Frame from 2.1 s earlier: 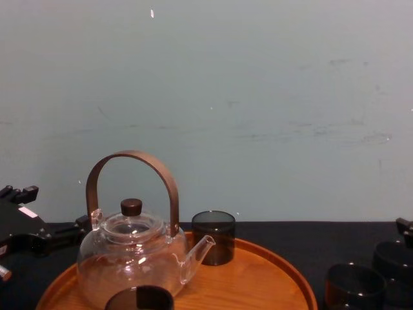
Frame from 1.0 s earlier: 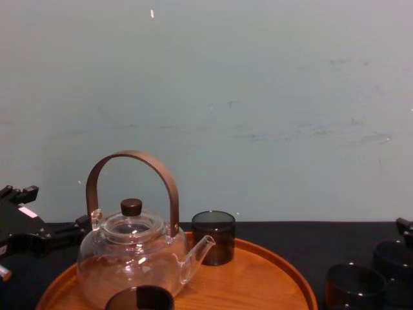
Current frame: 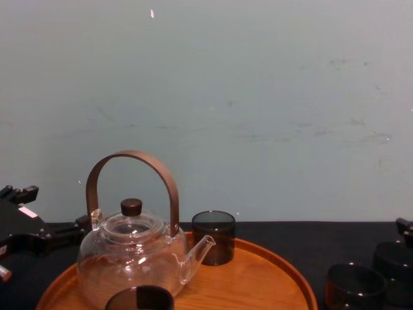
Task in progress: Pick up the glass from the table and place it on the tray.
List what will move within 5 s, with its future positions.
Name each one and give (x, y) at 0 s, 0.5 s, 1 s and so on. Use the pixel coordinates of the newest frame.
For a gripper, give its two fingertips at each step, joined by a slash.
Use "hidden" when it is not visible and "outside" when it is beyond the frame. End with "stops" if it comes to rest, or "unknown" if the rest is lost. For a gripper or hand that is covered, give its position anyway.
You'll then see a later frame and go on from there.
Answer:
right gripper: (399, 225)/(412, 207) (399, 225)/(412, 207) (401, 225)/(412, 206) (393, 243)/(412, 223) (385, 266)/(412, 243) (375, 284)/(412, 260) (364, 299)/(410, 274) (355, 304)/(397, 280) (347, 307)/(388, 284) (343, 307)/(384, 284) (335, 303)/(378, 280)

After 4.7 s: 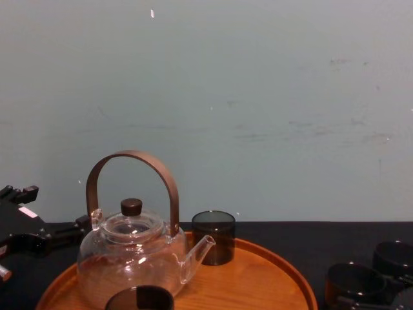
smoky dark glass: (355, 298) (355, 298) (355, 298) (355, 297) (354, 297) (354, 297) (352, 292) (337, 280) (302, 275) (274, 281) (256, 290)
right gripper: (340, 306)/(382, 284) (332, 301)/(375, 278) (327, 302)/(366, 280) (328, 301)/(365, 281) (328, 301)/(364, 282) (328, 301)/(364, 282) (327, 295)/(362, 276) (312, 282)/(345, 263) (276, 281)/(311, 258) (247, 289)/(284, 262) (227, 298)/(265, 270)

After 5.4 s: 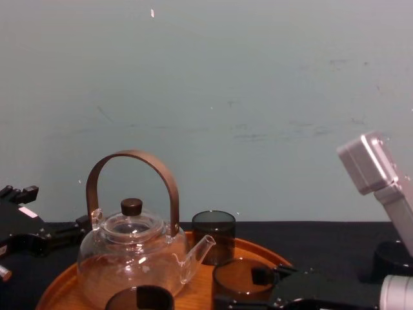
smoky dark glass: (244, 296) (237, 303) (234, 307) stops
right gripper: (216, 306)/(254, 276) (210, 309)/(248, 284) (206, 309)/(245, 291) (205, 309)/(244, 294) (204, 309)/(244, 297) (208, 309)/(248, 287) (213, 309)/(254, 274) (241, 292)/(280, 256) (290, 276)/(328, 245) (355, 281)/(391, 253) (384, 276)/(412, 250)

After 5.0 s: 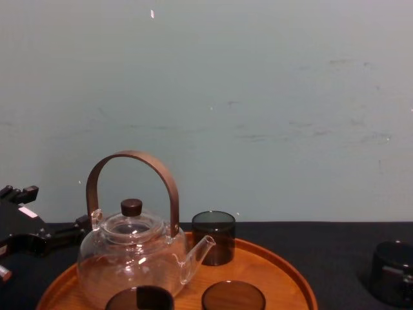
right gripper: (384, 276)/(412, 250) (412, 271)/(412, 246) (407, 269)/(412, 244) (400, 266)/(412, 243) (394, 268)/(412, 244) (383, 267)/(412, 245) (374, 264)/(411, 246) (370, 262)/(408, 249) (369, 262)/(406, 249) (369, 262)/(405, 250) (368, 258)/(403, 247)

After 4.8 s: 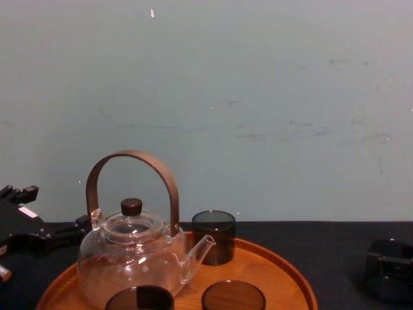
smoky dark glass: (393, 272) (390, 264) (379, 246) (347, 231) (316, 228) (295, 232) (284, 241) (274, 250) (270, 253) (271, 258) (271, 258)
right gripper: (368, 262)/(404, 251) (366, 253)/(401, 242) (355, 237)/(390, 225) (325, 222)/(359, 209) (293, 219)/(327, 205) (272, 225)/(306, 209) (261, 234)/(295, 219) (250, 243)/(283, 228) (247, 246)/(280, 231) (247, 251)/(281, 236) (247, 252)/(281, 236)

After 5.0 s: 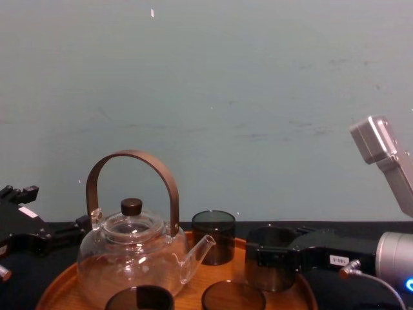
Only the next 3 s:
smoky dark glass: (271, 258) (269, 271) stops
right gripper: (247, 252)/(281, 236) (246, 253)/(283, 233) (249, 245)/(285, 227) (265, 207)/(301, 191) (317, 192)/(354, 177) (371, 208)/(408, 193) (382, 229)/(412, 213)

